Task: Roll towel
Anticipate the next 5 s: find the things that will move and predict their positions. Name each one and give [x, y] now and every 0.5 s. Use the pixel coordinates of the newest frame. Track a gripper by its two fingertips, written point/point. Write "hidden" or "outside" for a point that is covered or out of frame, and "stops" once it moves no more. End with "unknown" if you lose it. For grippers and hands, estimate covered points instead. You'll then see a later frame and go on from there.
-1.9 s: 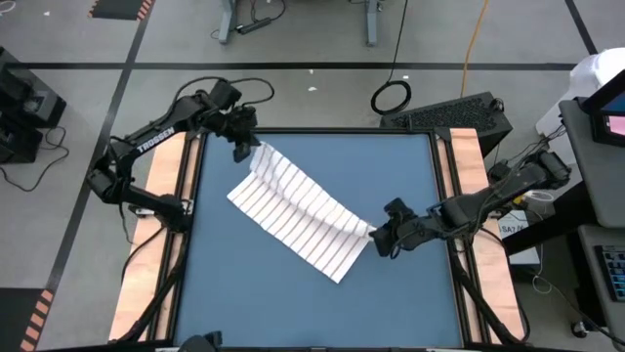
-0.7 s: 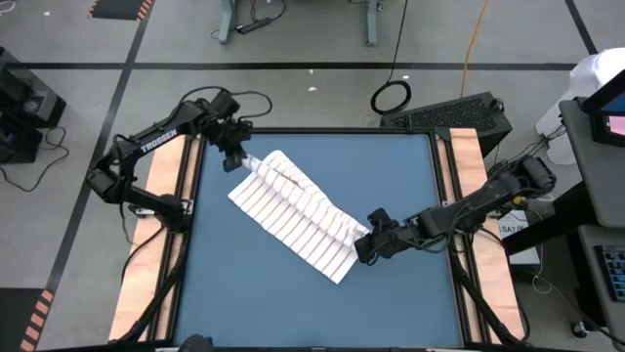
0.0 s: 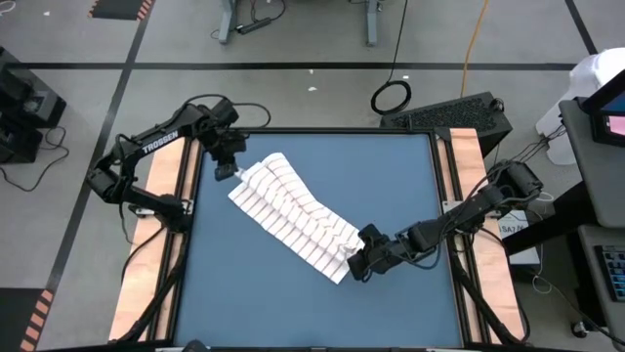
white striped towel: [295, 216] [295, 216] [295, 217] [295, 217] [295, 217] [295, 218] [295, 221] [293, 226] [291, 232] stops
robot's left gripper: [237, 170]/[237, 170] [237, 168]/[237, 169] [231, 183]/[231, 183] [233, 183]/[233, 186] [241, 167]/[243, 175] [267, 150]/[271, 157] [281, 163]/[283, 168] [262, 178]/[262, 178] [235, 199]/[234, 204] [247, 180]/[250, 185] [254, 187]/[257, 190]

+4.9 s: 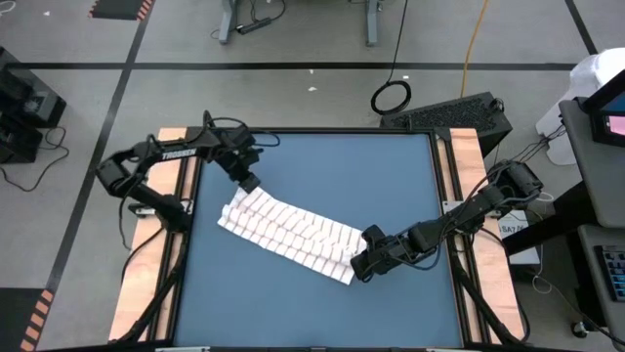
white striped towel: [291, 233] [291, 234] [291, 235] [291, 235] [291, 235] [292, 235] [292, 237] [292, 238] [292, 238] [296, 242] [299, 245]
robot's left gripper: [251, 184]/[254, 188] [241, 204]/[241, 204] [230, 205]/[230, 207] [224, 206]/[230, 213] [222, 207]/[229, 213] [228, 217]/[228, 217] [238, 218]/[238, 218] [258, 202]/[258, 202] [235, 198]/[238, 202] [238, 203]/[243, 210] [253, 205]/[256, 209]
robot's right gripper: [356, 261]/[356, 261] [356, 260]/[356, 260] [356, 261]/[356, 260] [357, 260]/[357, 260] [356, 261]/[356, 261] [357, 264]/[357, 264] [357, 264]/[358, 264] [357, 264]/[357, 264] [356, 266]/[356, 266] [358, 274]/[358, 274] [360, 279]/[360, 279]

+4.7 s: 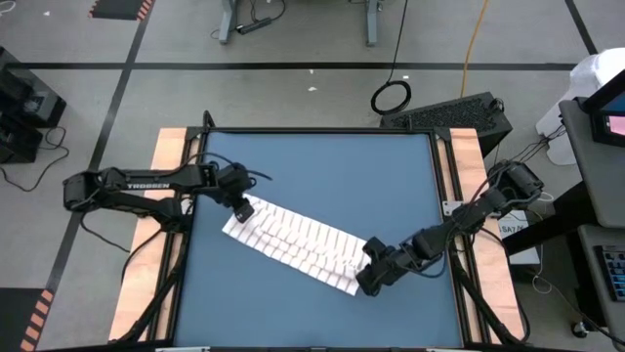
robot's left gripper: [247, 203]/[251, 209] [260, 208]/[260, 209] [259, 202]/[259, 202] [257, 198]/[257, 199] [265, 199]/[268, 202] [285, 230]/[286, 234] [298, 260]/[298, 266] [303, 252]/[304, 258] [306, 247]/[306, 253] [309, 239]/[310, 246] [313, 258]/[313, 266]
robot's right gripper: [360, 277]/[360, 277] [359, 282]/[361, 280] [363, 287]/[363, 287] [365, 295]/[368, 291] [371, 296]/[375, 292] [367, 282]/[369, 280] [359, 293]/[360, 291] [367, 302]/[367, 301] [371, 299]/[371, 294] [375, 274]/[377, 265] [376, 301]/[378, 293]

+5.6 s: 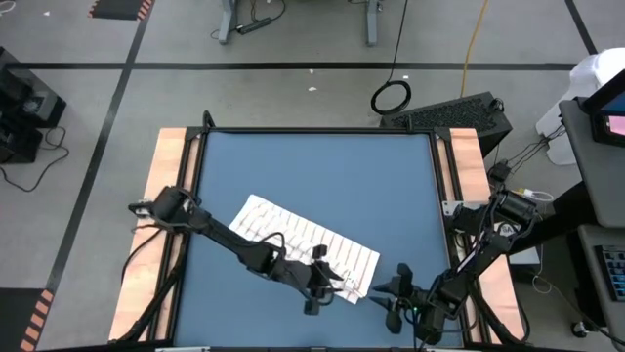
robot's left gripper: [344, 280]/[343, 290] [351, 282]/[349, 295] [352, 285]/[350, 293] [352, 289]/[350, 296] [353, 283]/[352, 290] [354, 289]/[351, 305] [356, 283]/[353, 298] [356, 291]/[354, 297] stops
robot's right gripper: [370, 296]/[372, 288] [364, 294]/[366, 286] [364, 296]/[366, 292] [361, 290]/[361, 290] [358, 296]/[358, 296] [358, 296]/[358, 296] [358, 297]/[358, 297] [358, 298]/[358, 298] [362, 304]/[363, 297] [360, 304]/[361, 289] [354, 304]/[355, 293]

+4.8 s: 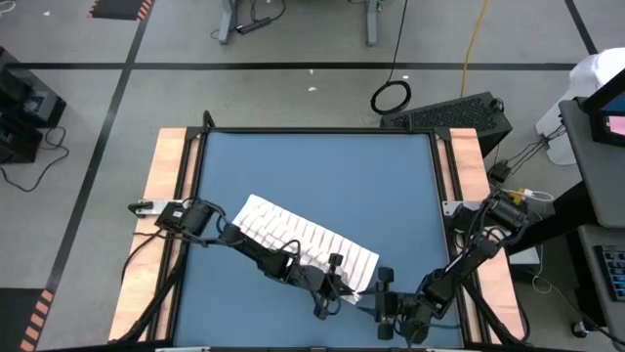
robot's left gripper: [355, 293]/[355, 294] [355, 292]/[355, 293] [355, 293]/[355, 294] [340, 273]/[338, 283] [275, 186]/[276, 200] [261, 184]/[261, 196] [258, 192]/[257, 205] [249, 227]/[248, 238] [251, 219]/[251, 223] [254, 195]/[256, 205] [255, 200]/[256, 210]

